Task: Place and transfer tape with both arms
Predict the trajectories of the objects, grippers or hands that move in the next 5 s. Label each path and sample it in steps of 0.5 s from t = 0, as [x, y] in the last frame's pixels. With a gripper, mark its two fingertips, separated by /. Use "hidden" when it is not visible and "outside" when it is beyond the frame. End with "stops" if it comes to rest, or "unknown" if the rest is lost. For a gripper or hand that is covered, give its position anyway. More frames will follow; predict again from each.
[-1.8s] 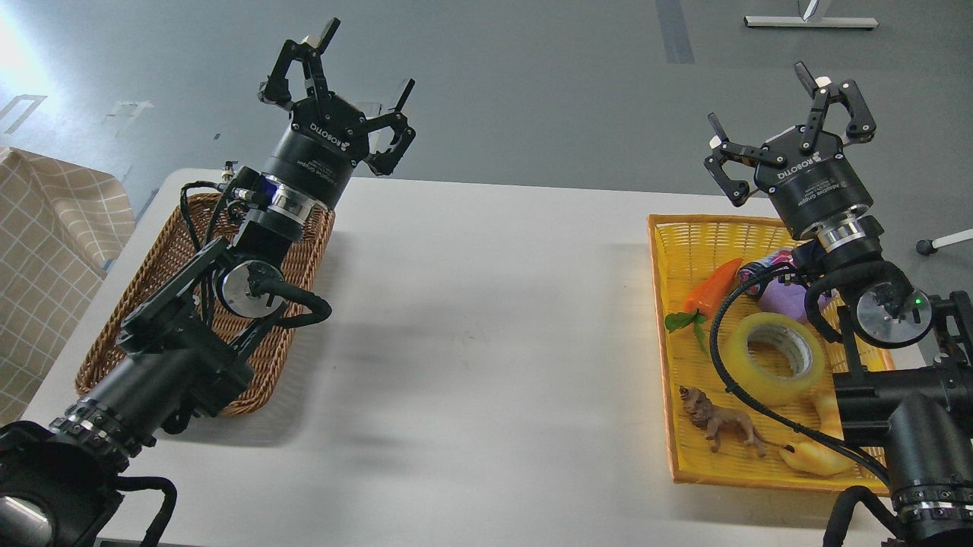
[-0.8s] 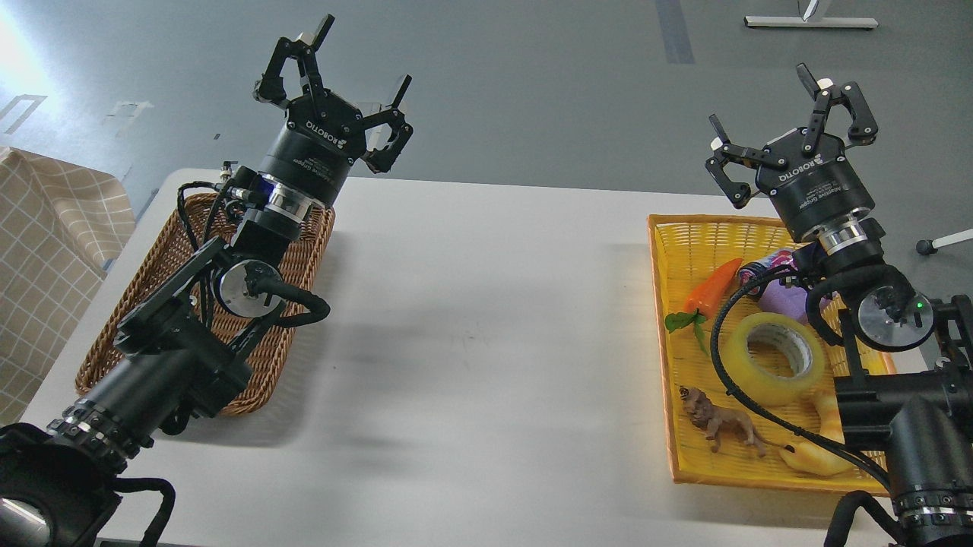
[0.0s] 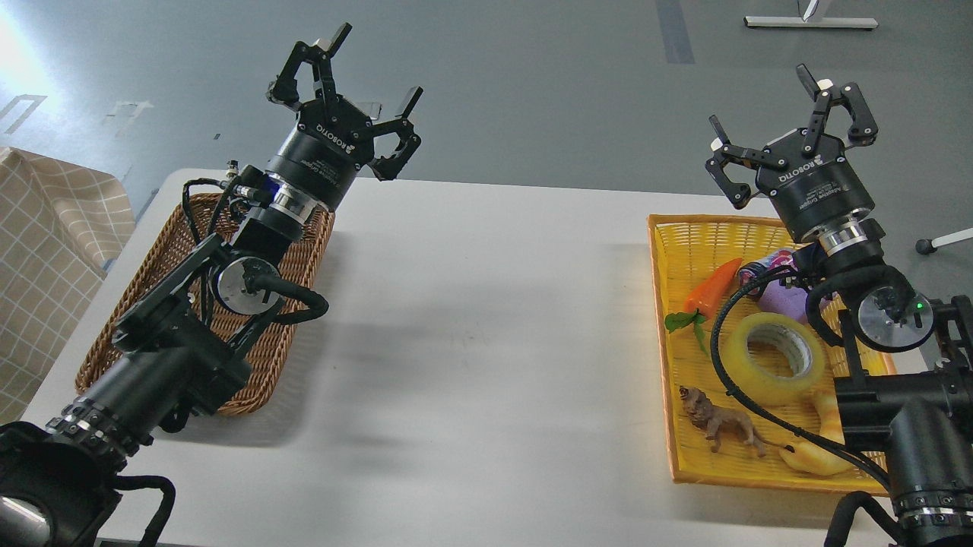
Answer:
robot's left gripper: [345, 29]/[411, 85] [344, 29]/[410, 86] [339, 26]/[407, 81] [336, 23]/[405, 78] [334, 21]/[403, 76] [335, 17]/[404, 73] [335, 17]/[404, 73] [334, 18]/[403, 74] [333, 19]/[402, 75] [327, 16]/[397, 71] [326, 16]/[396, 71]
robot's right gripper: [802, 67]/[721, 112] [802, 65]/[720, 111] [792, 69]/[712, 116] [761, 78]/[697, 140] [757, 103]/[745, 174] [781, 135]/[813, 182] [842, 161]/[890, 199] [850, 212]/[907, 242] [860, 262]/[925, 284] [818, 316]/[884, 327] [792, 342]/[845, 348]

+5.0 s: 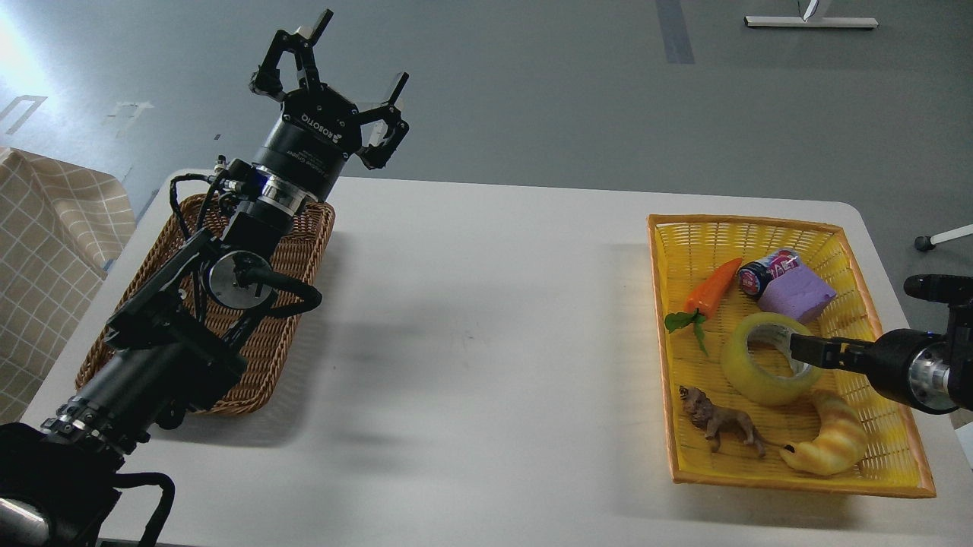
yellow tape roll: [772, 359] [772, 359] [772, 359] [772, 359] [762, 321] [742, 255] [636, 220] [551, 250] [512, 287] [491, 308] [488, 314]
robot's left gripper: [326, 16]/[396, 71] [326, 18]/[397, 72] [327, 20]/[397, 74] [327, 21]/[397, 76] [323, 19]/[394, 73] [320, 16]/[391, 71] [316, 14]/[388, 68] [313, 12]/[386, 66] [313, 12]/[386, 66] [305, 6]/[379, 60] [306, 7]/[380, 60]
robot's right gripper: [792, 342]/[845, 348] [790, 348]/[836, 354] [788, 347]/[821, 352] [790, 346]/[808, 349] [798, 336]/[798, 336] [784, 251]/[784, 251] [668, 190]/[668, 190] [576, 238]/[576, 238] [537, 277]/[539, 276] [518, 290]/[522, 289] [511, 297]/[519, 295]

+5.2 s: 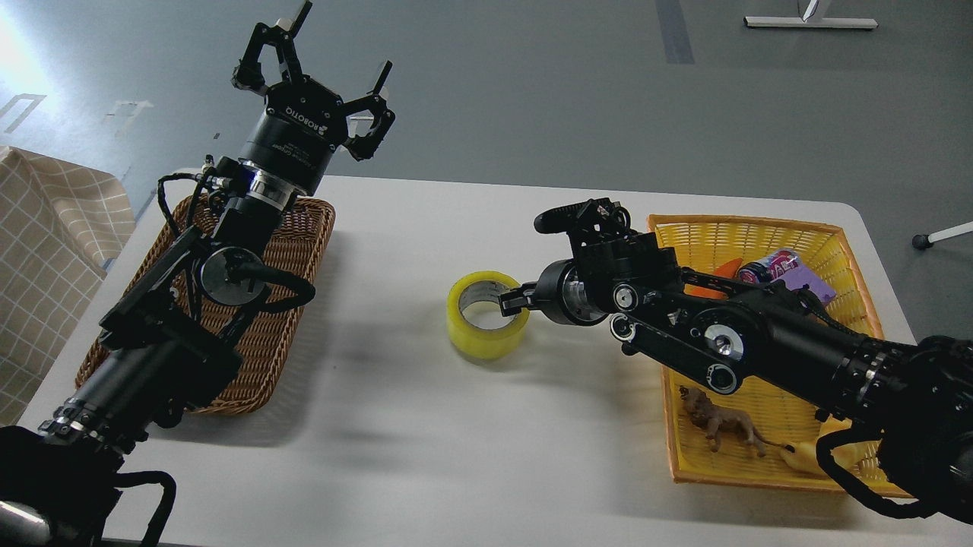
robot's left gripper: [306, 7]/[380, 60] [306, 7]/[380, 60] [300, 8]/[374, 61] [299, 9]/[372, 64] [303, 9]/[375, 65] outside/[355, 46] outside/[355, 44] outside/[359, 46] outside/[360, 48] [390, 5]/[413, 73] [487, 134]/[450, 138]
robot's right gripper: [504, 300]/[525, 295] [486, 298]/[540, 287] [510, 194]/[568, 195] [633, 44]/[640, 109] outside/[703, 38] outside/[709, 28] outside/[726, 41] outside/[753, 48] [845, 22]/[747, 71] [835, 54]/[742, 100] [831, 88]/[742, 130]

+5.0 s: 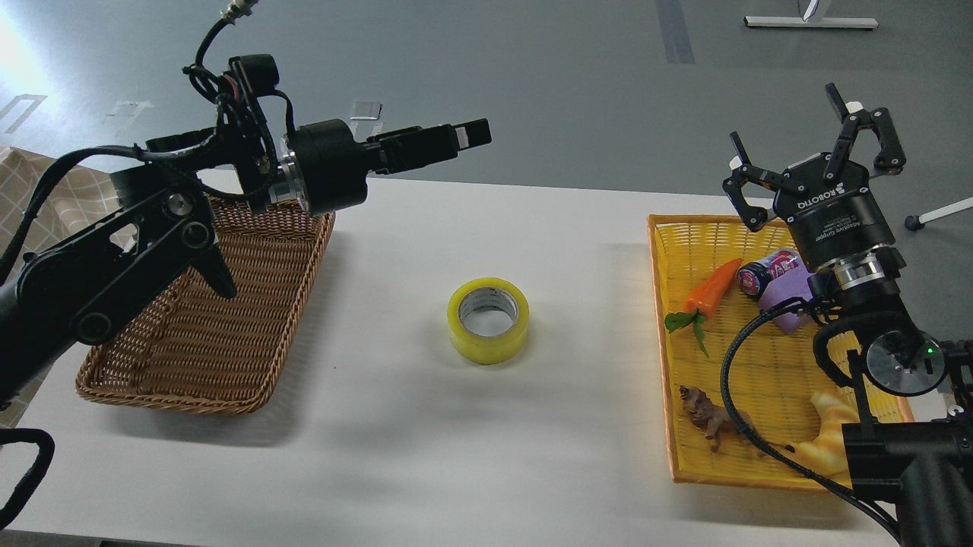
yellow tape roll: [488, 321] [488, 321] [488, 321] [488, 321] [488, 321] [485, 323] [480, 318] [503, 252] [450, 139] [339, 173] [228, 207]
robot's left gripper: [485, 129]/[450, 135] [486, 219]/[436, 188] [512, 254]/[463, 219] [507, 289]/[460, 258] [492, 306]/[445, 277] [478, 308]/[443, 288] [462, 302]/[462, 302] [490, 232]/[490, 232] [434, 109]/[434, 109] [309, 93]/[309, 93] [201, 188]/[201, 188]
robot's right gripper: [831, 86]/[742, 129] [831, 99]/[743, 140] [828, 107]/[742, 148] [827, 111]/[741, 151] stops

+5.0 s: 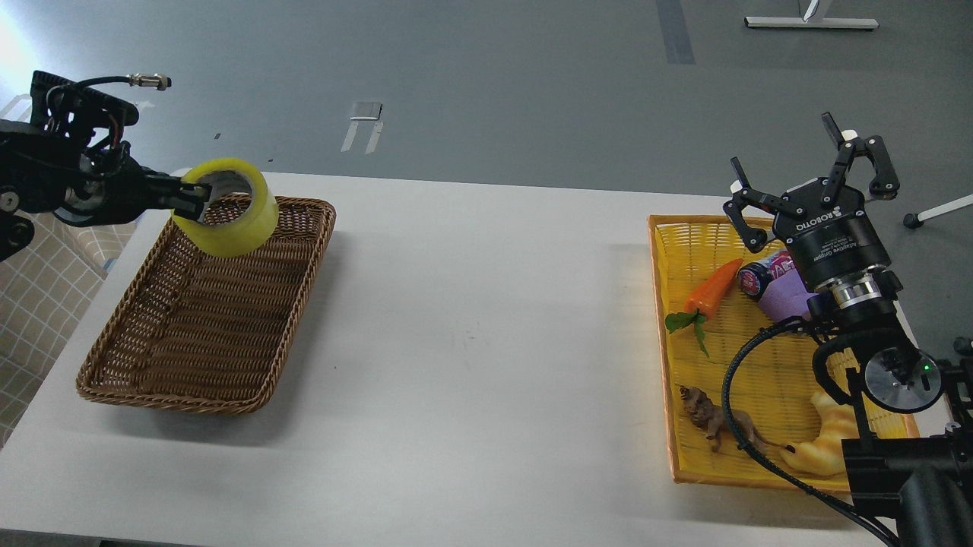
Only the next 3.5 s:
yellow tape roll: [225, 208] [210, 258] [206, 279] [202, 299] [212, 304] stops
robot's left gripper: [200, 191]/[200, 191] [181, 260]/[181, 260] [178, 280]/[178, 280] [177, 285]/[177, 285] [199, 290]/[168, 282] [220, 192]/[173, 195] outside/[304, 14] outside/[400, 9]
robot's right gripper: [828, 116]/[743, 155] [826, 122]/[742, 161] [826, 122]/[742, 160] [826, 122]/[742, 161] [826, 121]/[741, 160] [825, 121]/[741, 160] [822, 85]/[735, 129] [826, 12]/[735, 69]

